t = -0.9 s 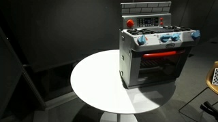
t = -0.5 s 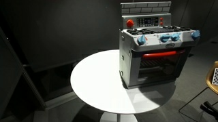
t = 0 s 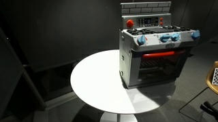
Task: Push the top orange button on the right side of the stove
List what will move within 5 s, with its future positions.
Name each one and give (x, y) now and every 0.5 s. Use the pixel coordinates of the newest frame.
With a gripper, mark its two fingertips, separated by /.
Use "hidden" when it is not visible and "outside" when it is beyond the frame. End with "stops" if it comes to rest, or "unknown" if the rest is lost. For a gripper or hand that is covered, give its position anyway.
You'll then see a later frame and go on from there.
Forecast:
black robot gripper: outside (199, 15)/(214, 18) (188, 15)/(204, 16) (178, 15)/(194, 16) (171, 16)/(187, 17) (166, 18)/(181, 18) (162, 19)/(177, 19) (161, 19)/(176, 19) (161, 19)/(176, 19) (169, 17)/(186, 17) (178, 15)/(197, 15)

